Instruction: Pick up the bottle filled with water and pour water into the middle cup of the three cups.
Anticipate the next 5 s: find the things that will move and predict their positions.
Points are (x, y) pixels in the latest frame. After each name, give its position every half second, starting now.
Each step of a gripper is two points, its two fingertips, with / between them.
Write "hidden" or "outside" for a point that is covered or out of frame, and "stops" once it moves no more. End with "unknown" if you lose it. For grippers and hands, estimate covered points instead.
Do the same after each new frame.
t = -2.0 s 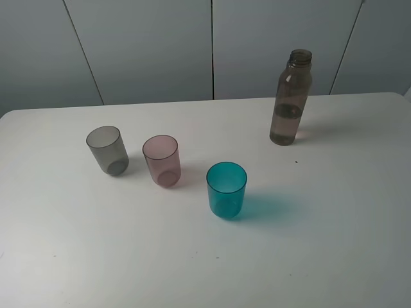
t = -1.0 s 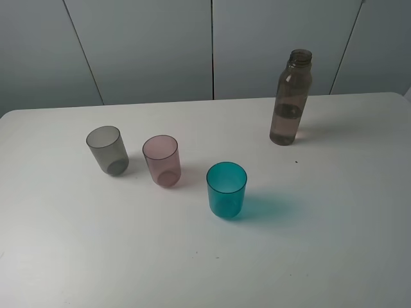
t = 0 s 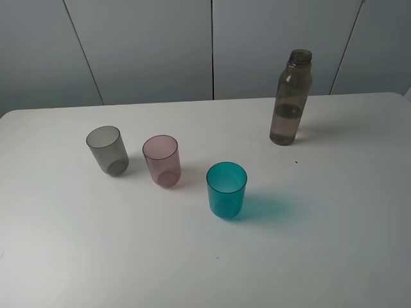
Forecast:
black robot gripper: outside outside outside outside outside outside (298, 130)/(331, 117) (282, 121)/(317, 113) (275, 118)/(311, 111) (269, 110)/(307, 105) (267, 107)/(306, 103)

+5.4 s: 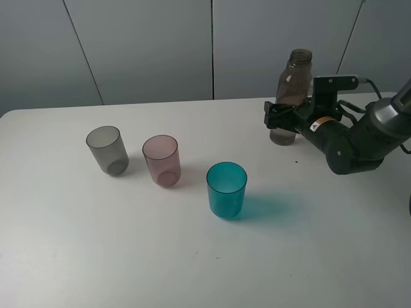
translucent brown bottle: (291, 98) (291, 98) (291, 98) (292, 98) (280, 89) (259, 74) (236, 59) (213, 73) (207, 92) (208, 99) (208, 99)
black robot gripper: (266, 104)/(305, 101) (265, 97)/(306, 94) (265, 99)/(305, 97) (269, 99)/(302, 98) (260, 94)/(289, 91) (239, 85)/(269, 78) (218, 76)/(247, 64) (202, 91)/(224, 70) (202, 110)/(212, 82) (210, 113)/(211, 83) (214, 112)/(206, 83)

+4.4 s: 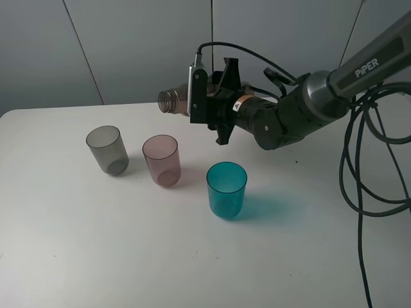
translucent brown bottle: (207, 99) (208, 99) (208, 98) (207, 98) (205, 98) (204, 97) (204, 95) (204, 91) (202, 86) (198, 79) (193, 72)
black robot gripper: (209, 114)/(212, 83) (214, 112)/(207, 83) (215, 110)/(205, 82) (215, 109)/(202, 82) (215, 107)/(199, 82) (216, 106)/(196, 81) (216, 104)/(194, 79) (215, 100)/(192, 76) (213, 94)/(188, 70) (209, 87)/(182, 63) (203, 78)/(176, 56)

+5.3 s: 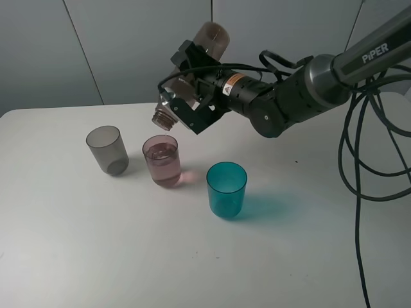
translucent brown bottle: (192, 75) (189, 66) (207, 37) (228, 60) (227, 85) (226, 91) (227, 94) (228, 96) stops
black robot gripper: (203, 80)/(175, 59) (191, 80)/(187, 52) (192, 56)/(218, 39) (207, 73)/(239, 68) (207, 96)/(237, 92) (205, 102)/(237, 97) (204, 106)/(238, 99) (203, 108)/(241, 99) (231, 90)/(264, 80) (258, 72)/(287, 61) (279, 58)/(304, 46)

